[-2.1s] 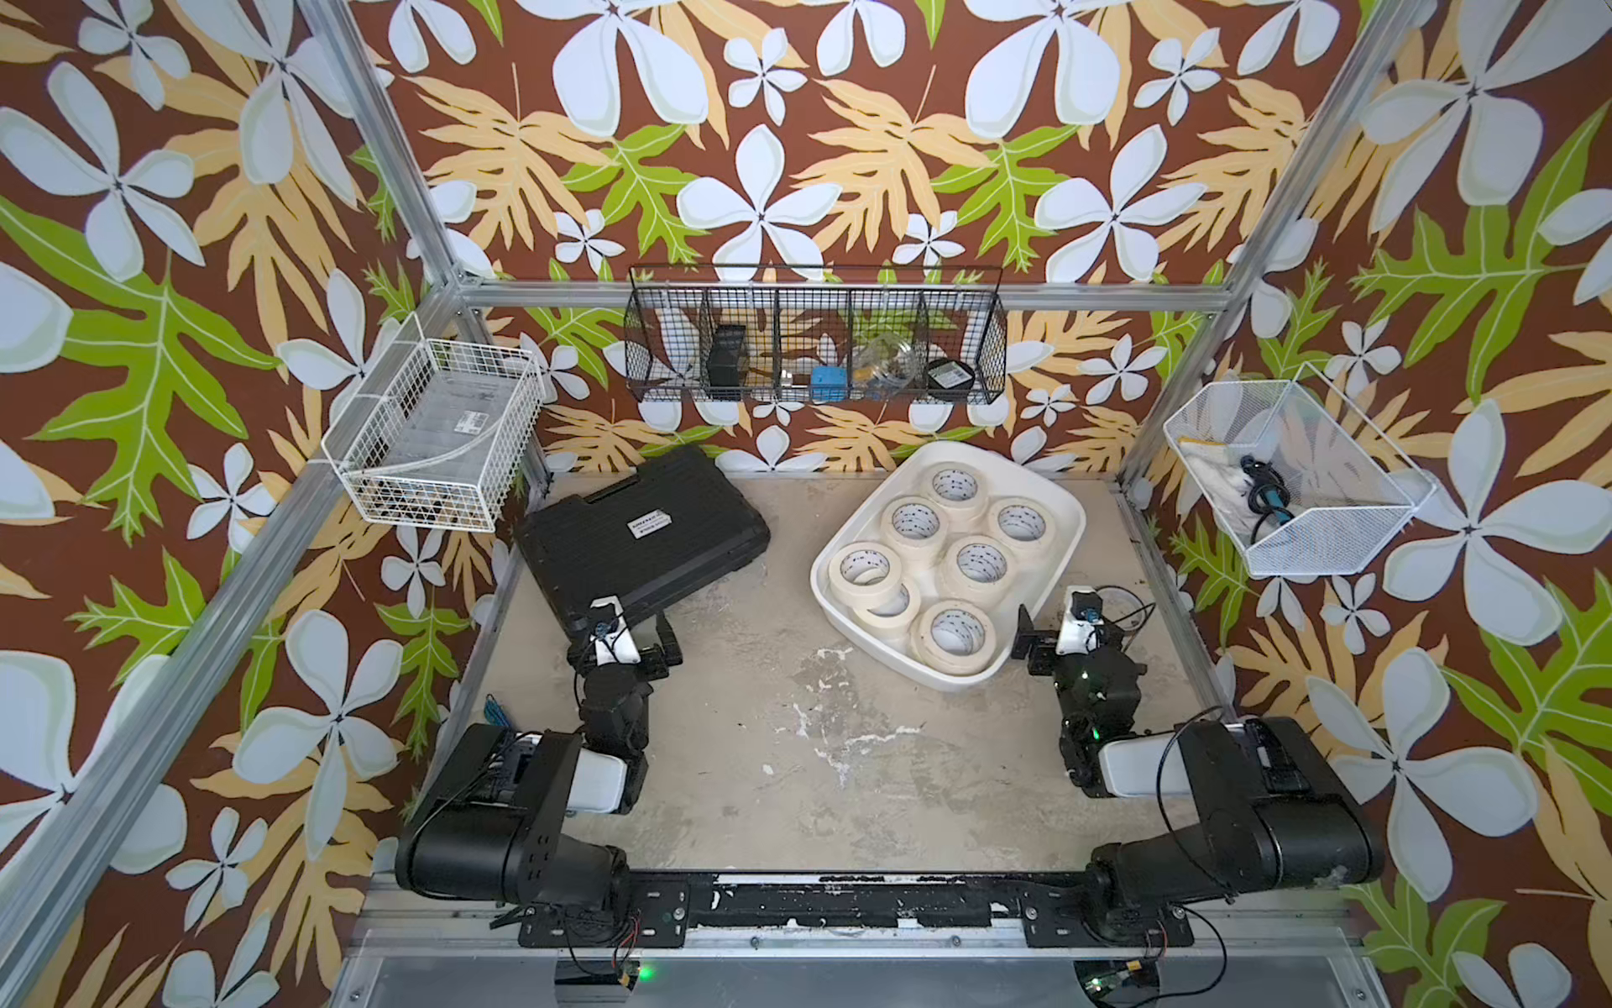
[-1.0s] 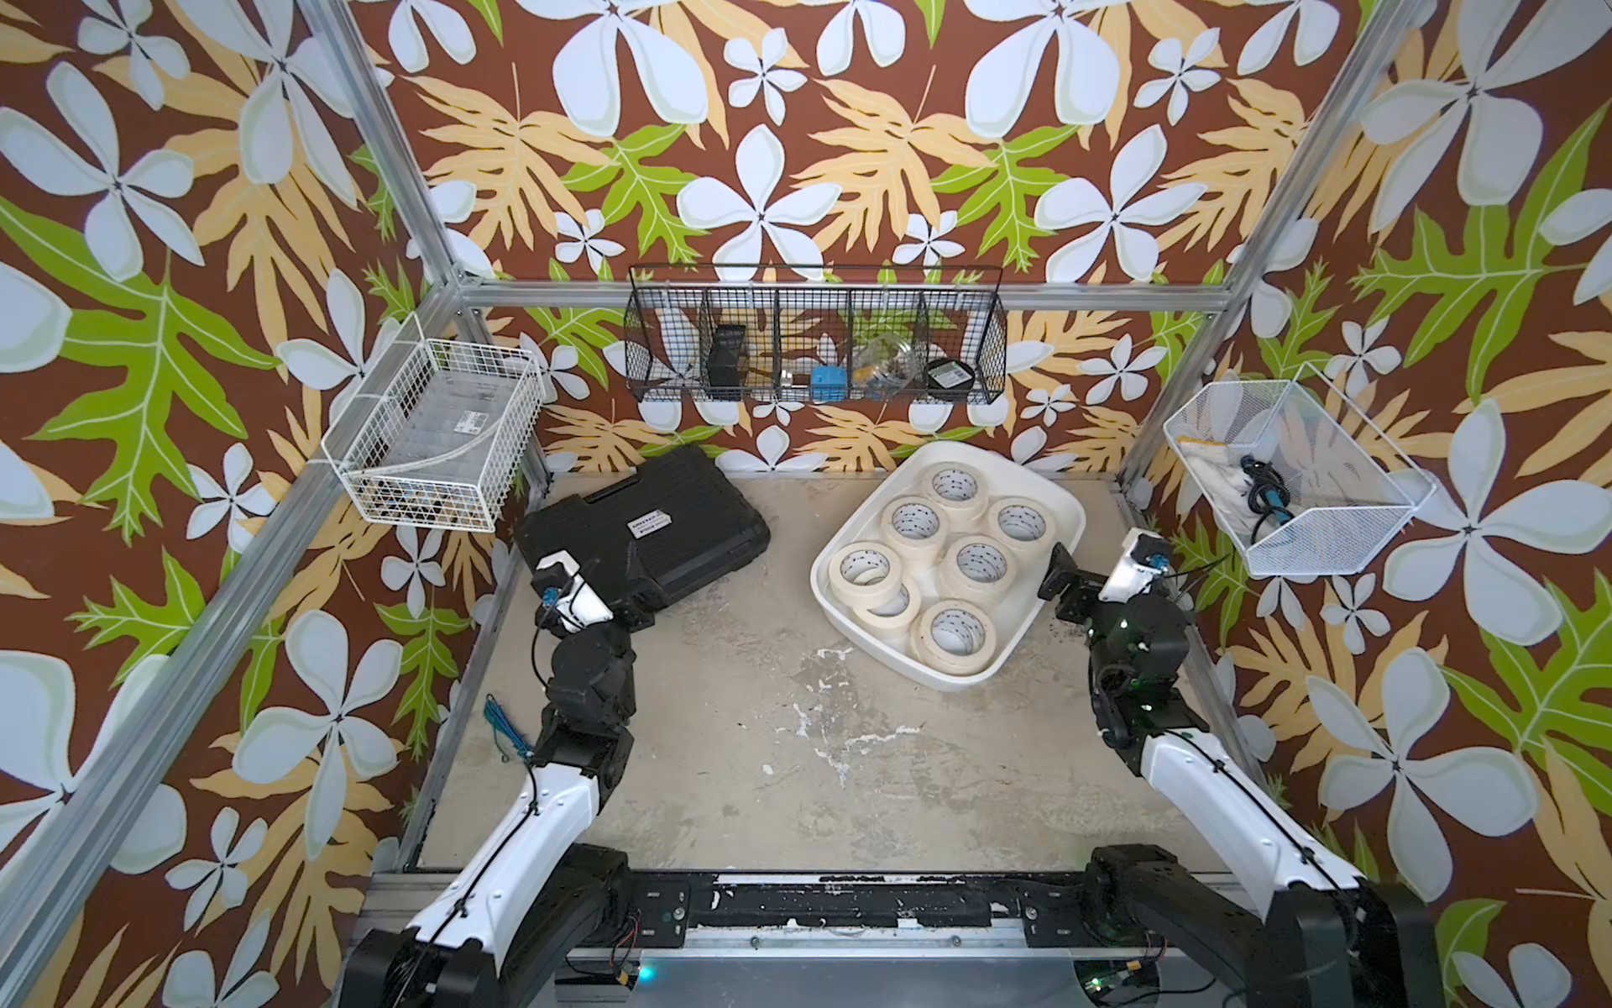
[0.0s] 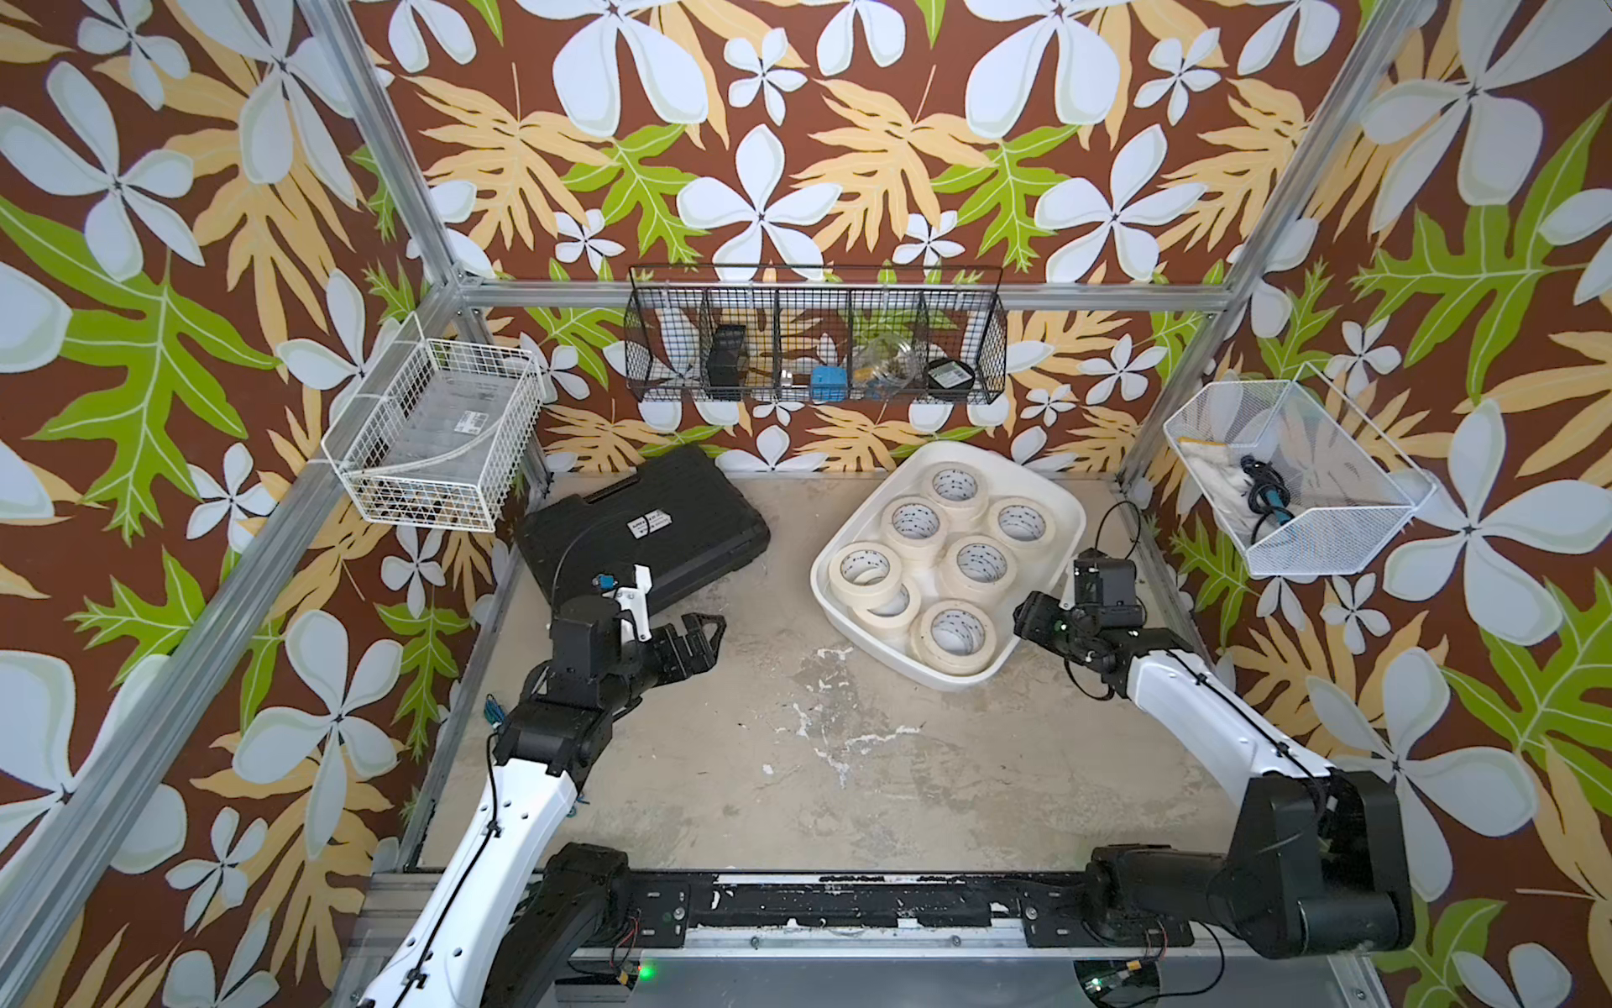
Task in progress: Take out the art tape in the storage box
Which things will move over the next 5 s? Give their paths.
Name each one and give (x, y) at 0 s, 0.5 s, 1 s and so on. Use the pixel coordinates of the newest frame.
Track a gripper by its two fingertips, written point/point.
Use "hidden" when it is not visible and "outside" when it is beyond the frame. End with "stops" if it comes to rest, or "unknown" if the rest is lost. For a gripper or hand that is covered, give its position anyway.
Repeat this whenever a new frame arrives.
white plastic storage box: (950, 564) (941, 570) (916, 586) (891, 602) (871, 607) stops
beige masking tape roll: (864, 570) (861, 582) (846, 617) (827, 644) (816, 660) (819, 657) (819, 655) (821, 655) (818, 637) (804, 621) (723, 628)
beige masking tape roll: (980, 564) (974, 569) (953, 582) (927, 594) (907, 597) stops
beige masking tape roll: (914, 524) (905, 532) (876, 554) (845, 573) (824, 582) (824, 582) (824, 582) (824, 582) hidden hidden (824, 582)
beige masking tape roll: (1017, 524) (1007, 525) (976, 530) (943, 537) (919, 539) stops
beige masking tape roll: (912, 537) (903, 544) (876, 567) (854, 582) hidden hidden hidden hidden hidden hidden (824, 595)
beige masking tape roll: (955, 635) (956, 642) (953, 662) (935, 677) (922, 683) stops
beige masking tape roll: (882, 597) (880, 608) (869, 641) (848, 665) (834, 670) stops
beige masking tape roll: (952, 486) (939, 491) (901, 507) (865, 519) (841, 527) stops
left gripper: (698, 617)/(723, 627) (705, 619)/(730, 629) (746, 618)/(764, 634) (820, 628)/(824, 656) (832, 649)/(833, 679) (838, 655)/(846, 684) (835, 656)/(844, 678) (841, 665)/(849, 683) (840, 647)/(848, 663) (827, 630)/(835, 645) (748, 631)/(758, 644)
right gripper: (1015, 622)/(1028, 602) (1012, 626)/(1023, 602) (1004, 637)/(1014, 612) (982, 645)/(991, 620) (967, 644)/(974, 619) (968, 640)/(973, 615) (968, 641)/(974, 616) (958, 647)/(965, 624) (953, 649)/(961, 626) stops

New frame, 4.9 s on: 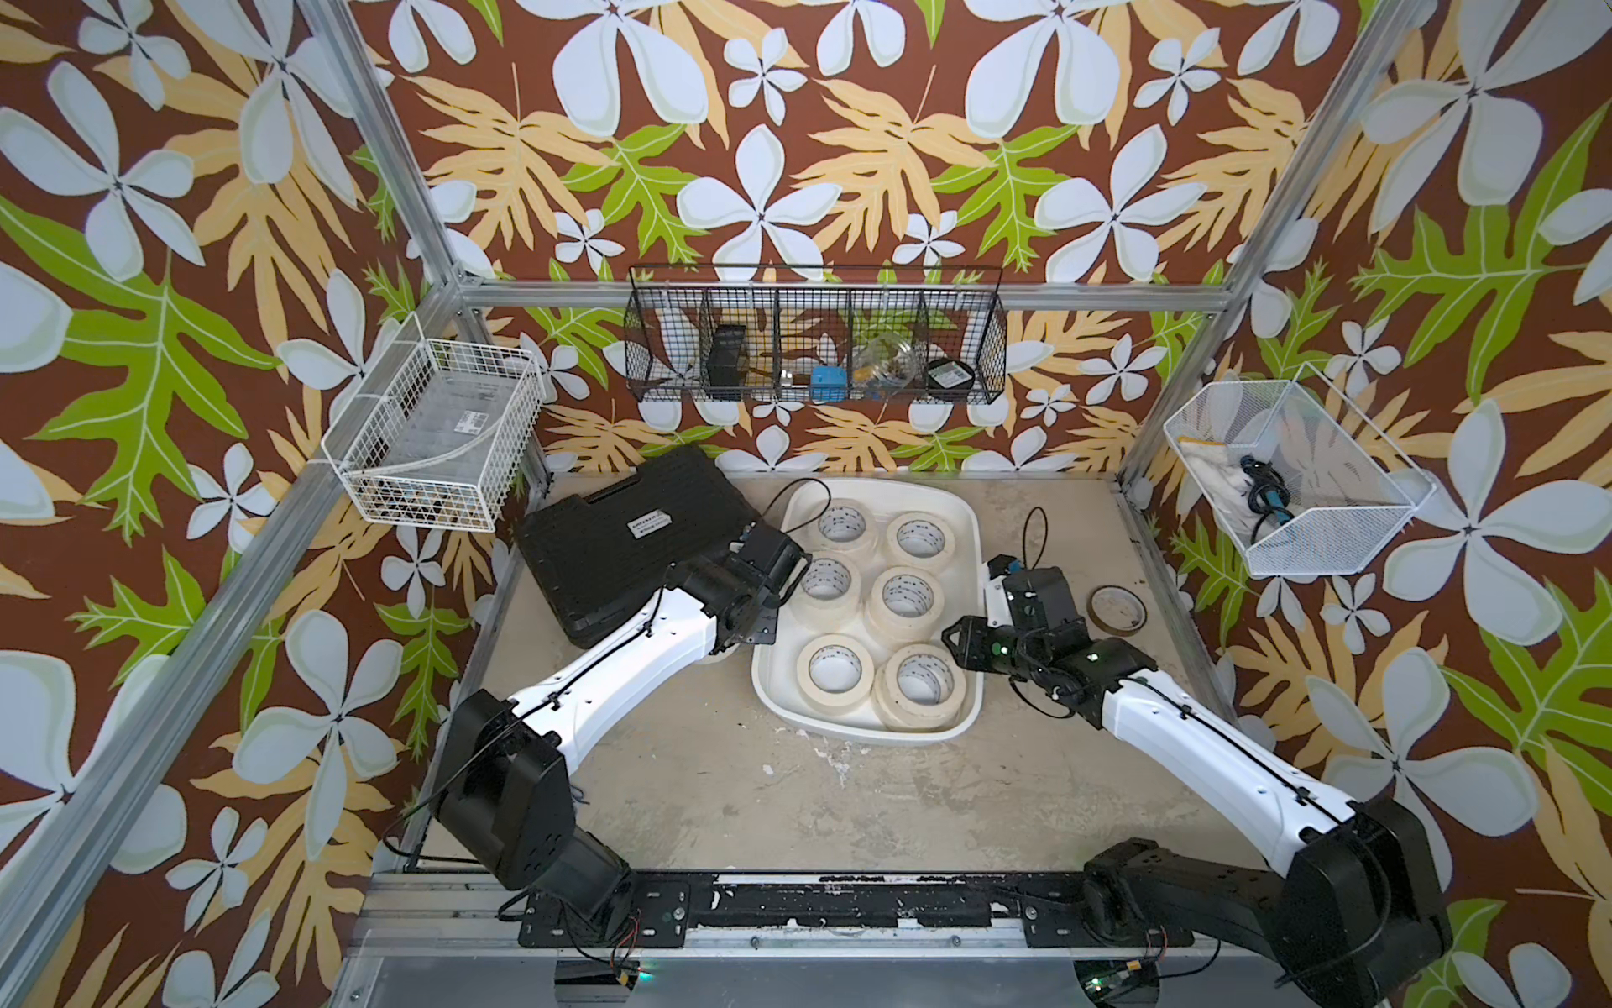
beige masking tape roll: (728, 625) (688, 645) (699, 647) stops
left gripper: (753, 630)/(763, 643) (715, 640)/(728, 650) (725, 638)/(737, 648) (728, 634)/(742, 643) (720, 631)/(743, 636) (708, 617)/(733, 625) (695, 617)/(706, 650) (696, 622)/(703, 661) stops
right gripper: (944, 650)/(952, 627) (944, 655)/(952, 630) (948, 661)/(956, 636) (951, 664)/(959, 639) (952, 659)/(960, 634) (940, 642)/(946, 616) (904, 626)/(901, 596) (884, 624)/(880, 594) stops

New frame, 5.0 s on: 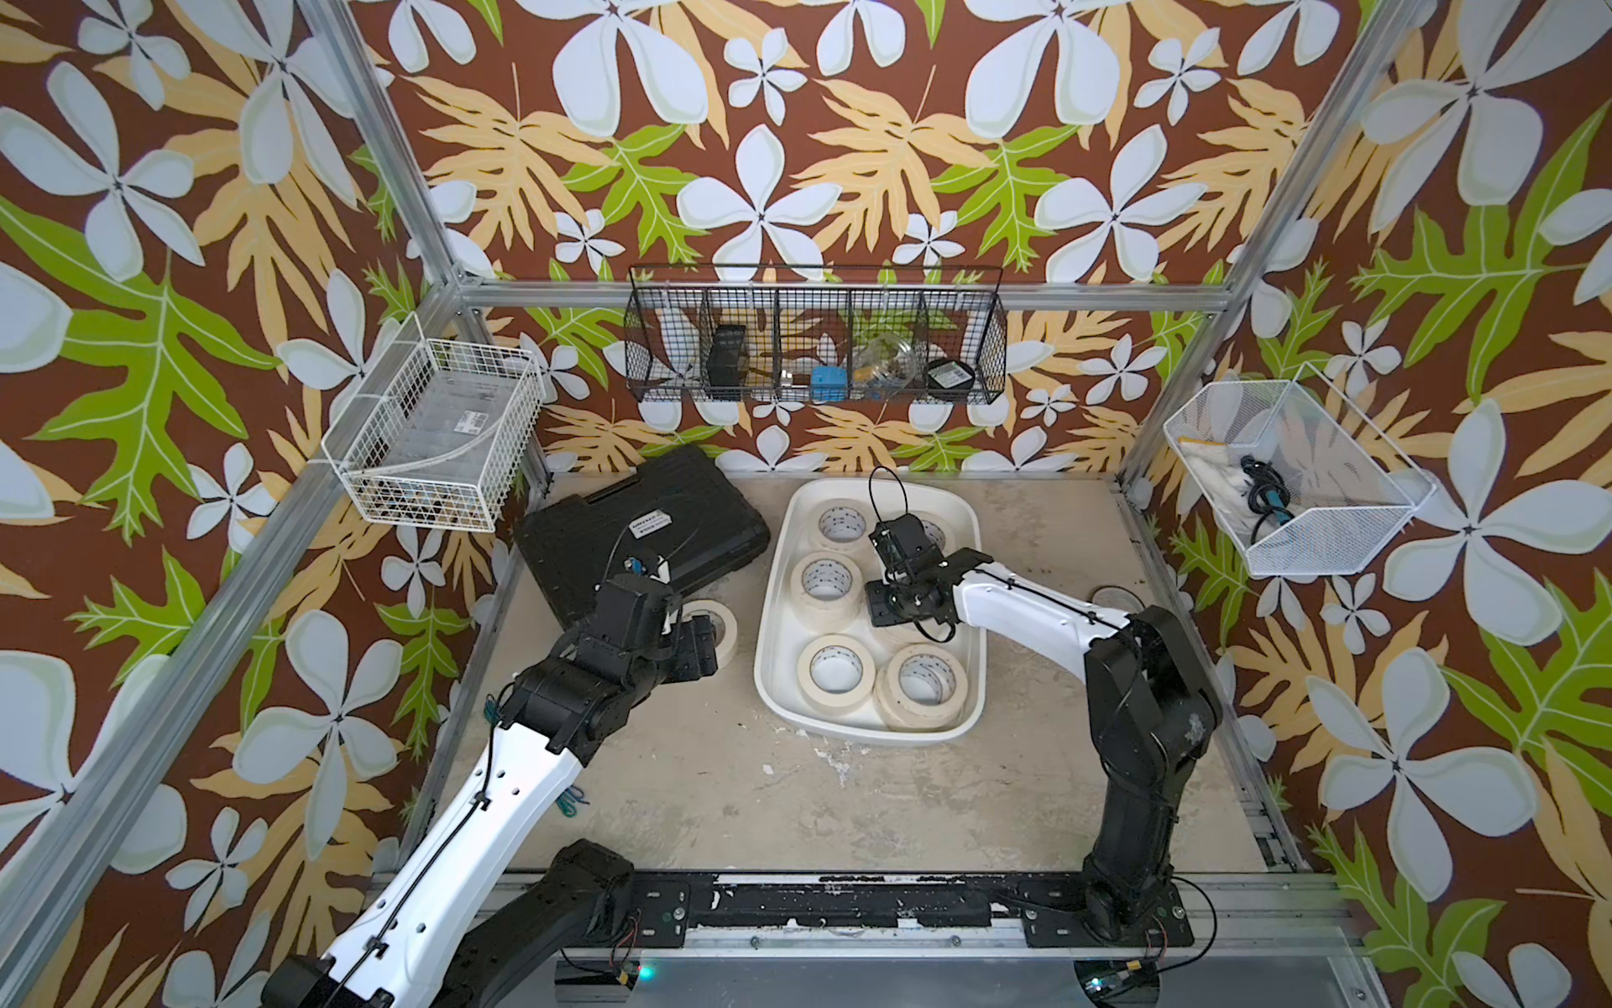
beige masking tape roll: (907, 597) (912, 592) (983, 582) (1024, 608) (1023, 633) stops
left gripper: (700, 633)/(708, 673) (705, 633)/(713, 673) (712, 633)/(719, 671) (718, 633)/(723, 671) (720, 636)/(725, 673) (720, 638)/(725, 676) (720, 640)/(725, 678) (720, 640)/(725, 678) (740, 616)/(742, 655) (803, 562)/(803, 605) (866, 554)/(861, 592)
right gripper: (874, 620)/(879, 605) (879, 602)/(884, 587) (948, 594)/(953, 579) (989, 615)/(994, 601) (985, 634)/(992, 620) (985, 638)/(993, 621) (986, 635)/(998, 614) (990, 624)/(999, 598) (997, 609)/(1001, 582) (990, 622)/(995, 597) (980, 648)/(985, 625)

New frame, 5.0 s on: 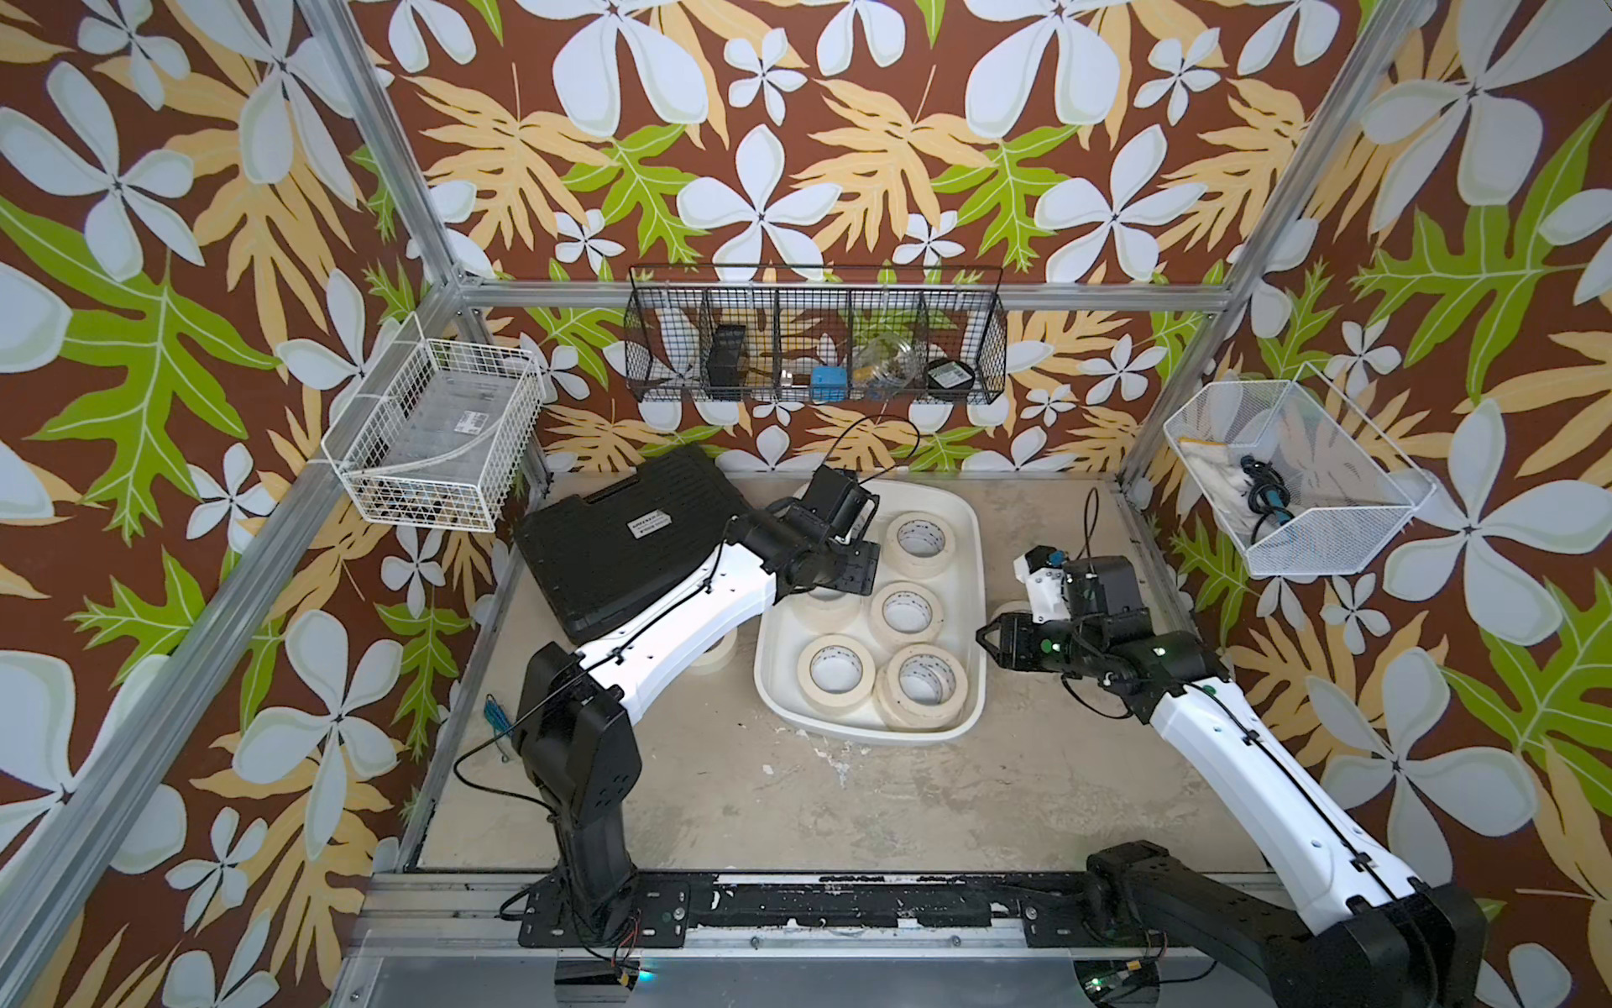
beige masking tape roll: (824, 582) (824, 582) (824, 582) (824, 582) (824, 582) (831, 587) (793, 607) (703, 675) (693, 706) stops
left gripper: (866, 554)/(861, 592) (861, 572)/(869, 600) (855, 581)/(869, 603) (854, 590)/(866, 605) (856, 595)/(866, 607) (864, 600)/(874, 612) (826, 615)/(836, 627) (738, 675)/(748, 685) (723, 701)/(735, 708) (720, 703)/(741, 711) (712, 689)/(741, 696)
right gripper: (980, 648)/(985, 625) (977, 655)/(985, 633) (977, 659)/(985, 636) (977, 663)/(985, 640) (977, 663)/(985, 640) (977, 655)/(985, 633) (970, 653)/(977, 630) (970, 653)/(977, 630) (970, 655)/(977, 633) (972, 638)/(980, 612) (966, 585)/(970, 557)

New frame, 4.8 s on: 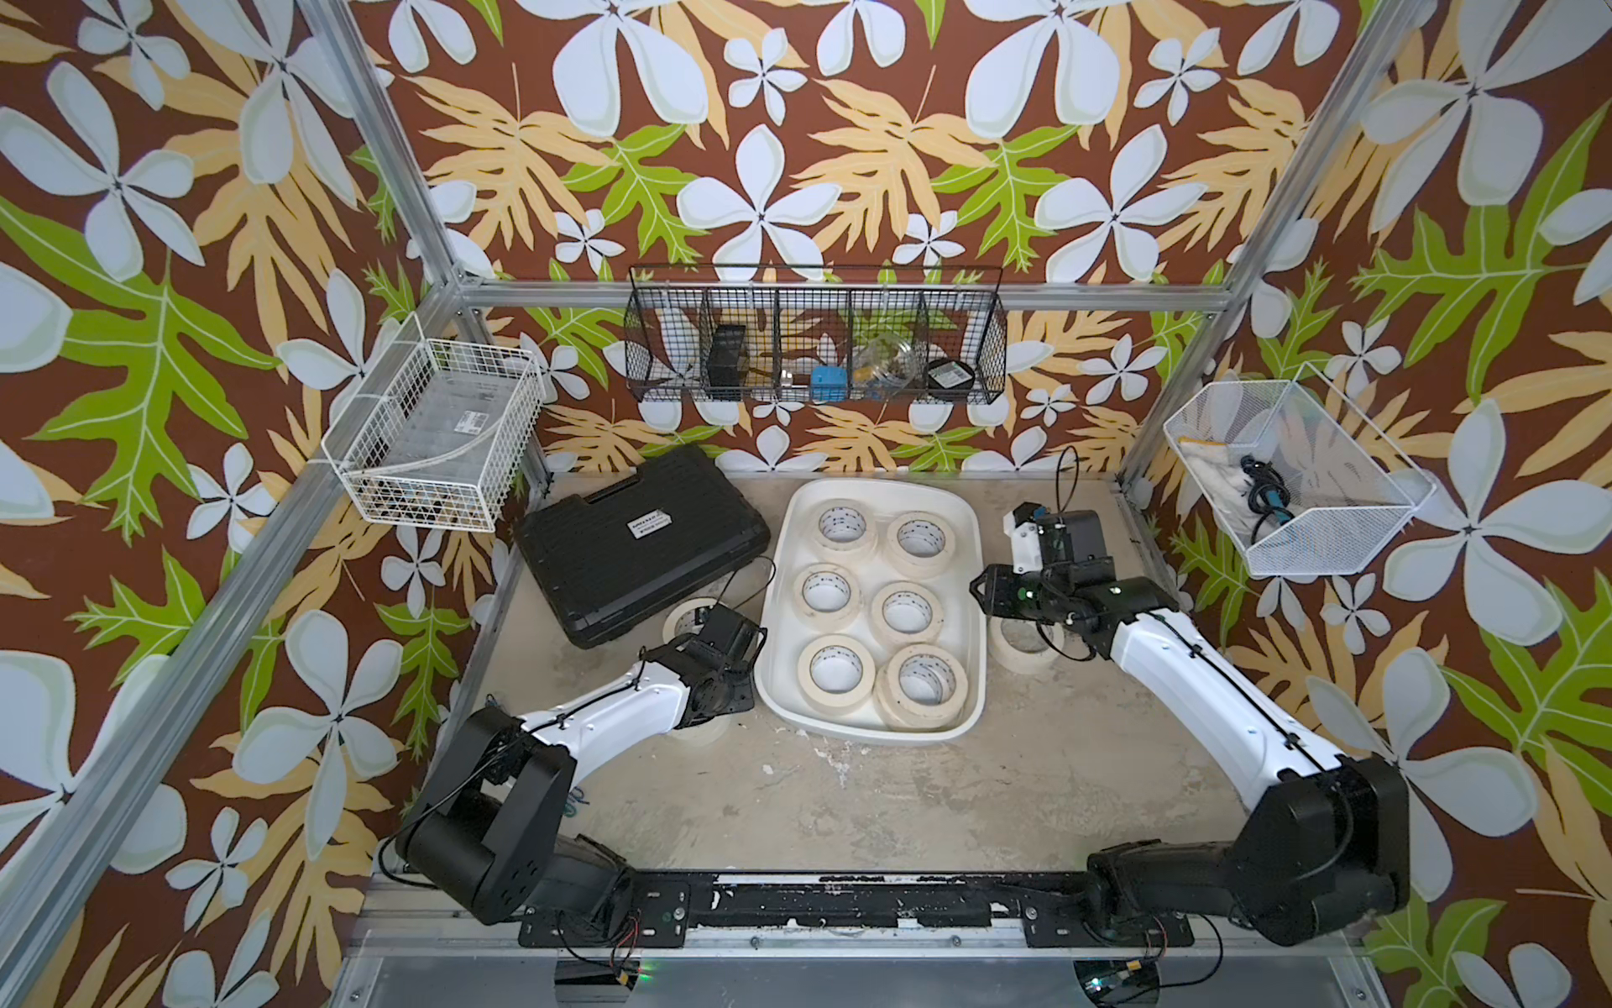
beige masking tape roll: (919, 539) (919, 539) (919, 539) (919, 539) (919, 539) (919, 539) (921, 536) (951, 566) (995, 613) (1033, 658) (1038, 686)
left gripper: (715, 701)/(743, 708) (708, 673)/(738, 678) (705, 655)/(720, 685) (709, 657)/(723, 688) (713, 659)/(725, 692) (713, 664)/(725, 697) (713, 665)/(725, 698) (720, 664)/(730, 697) (732, 662)/(737, 696) (742, 660)/(744, 696) (750, 658)/(750, 696)
right gripper: (972, 600)/(977, 575) (957, 562)/(960, 532) (944, 539)/(947, 512) (939, 539)/(944, 513) (935, 539)/(943, 515) (937, 538)/(944, 521) (942, 535)/(950, 520) (974, 567)/(982, 552) (1018, 616)/(1027, 603) (1055, 663)/(1065, 651) (1057, 691)/(1067, 678)

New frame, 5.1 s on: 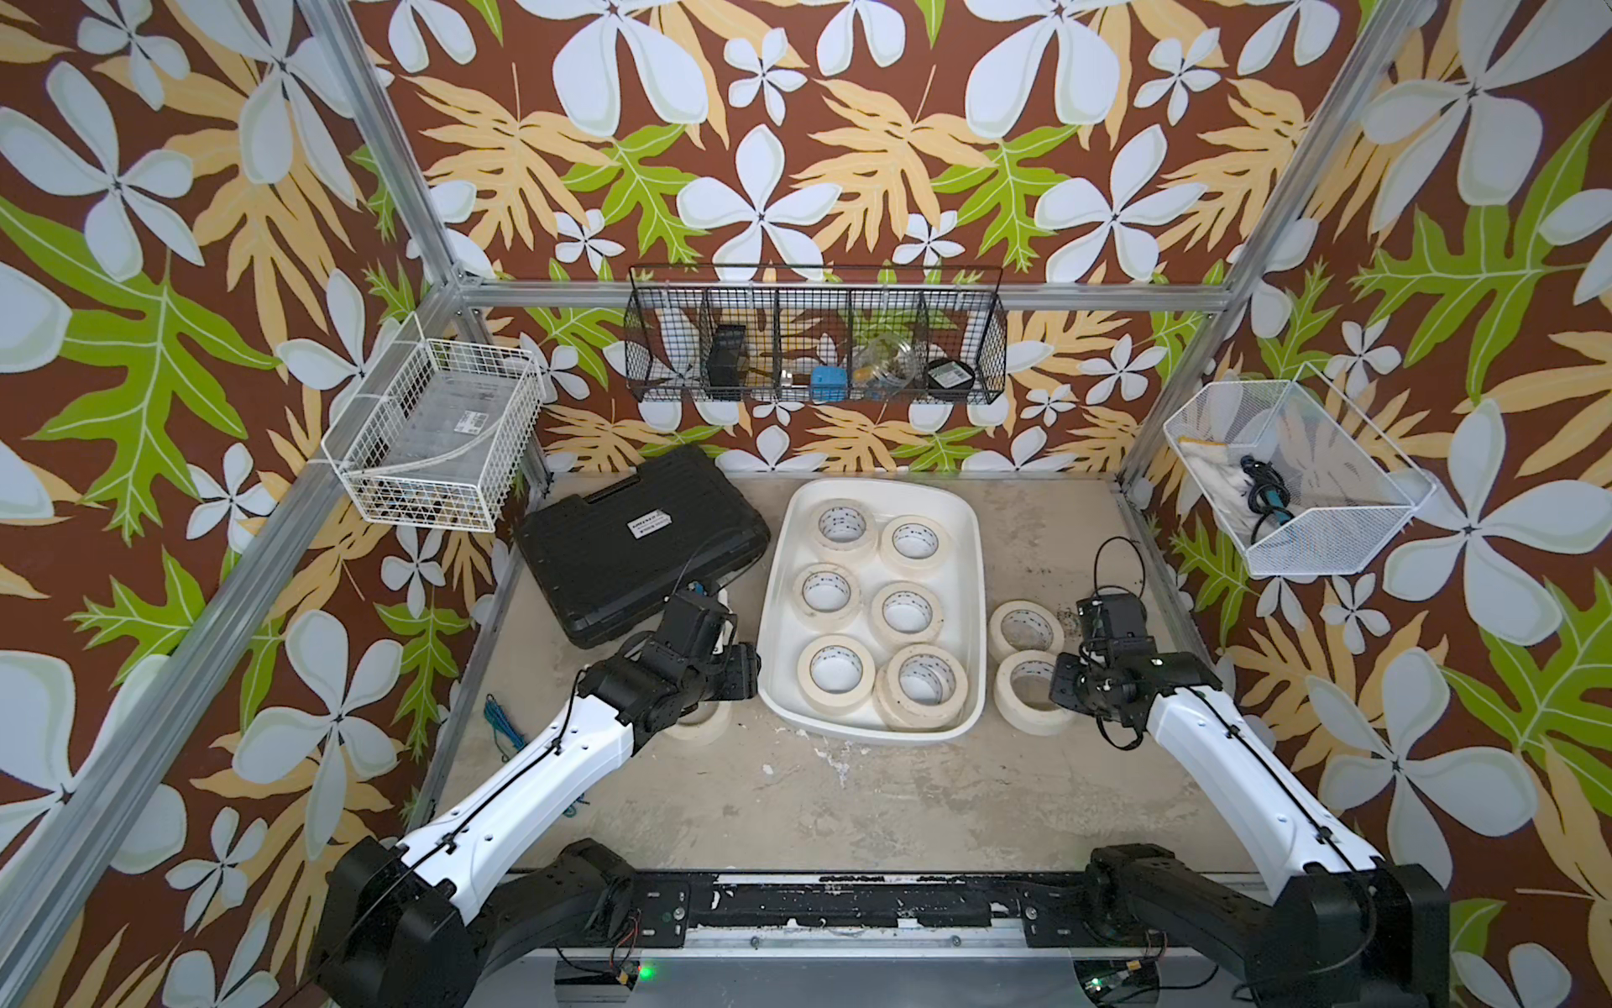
beige masking tape roll: (1025, 638) (1025, 621) (1027, 595) stops
beige masking tape roll: (1035, 690) (1028, 681) (1030, 654) stops
left gripper: (751, 658)/(751, 696) (751, 656)/(751, 696) (751, 655)/(751, 694) (751, 654)/(751, 693) (772, 624)/(771, 664) (821, 587)/(819, 626) (851, 574)/(856, 606) (850, 588)/(864, 611) (850, 599)/(864, 617) (853, 602)/(864, 615) (836, 591)/(846, 604)
right gripper: (1053, 693)/(1063, 680) (1042, 682)/(1052, 669) (1041, 654)/(1051, 642) (1041, 653)/(1053, 635) (1049, 629)/(1058, 604) (1012, 620)/(1018, 594) (974, 632)/(980, 607) (966, 640)/(974, 615) stops

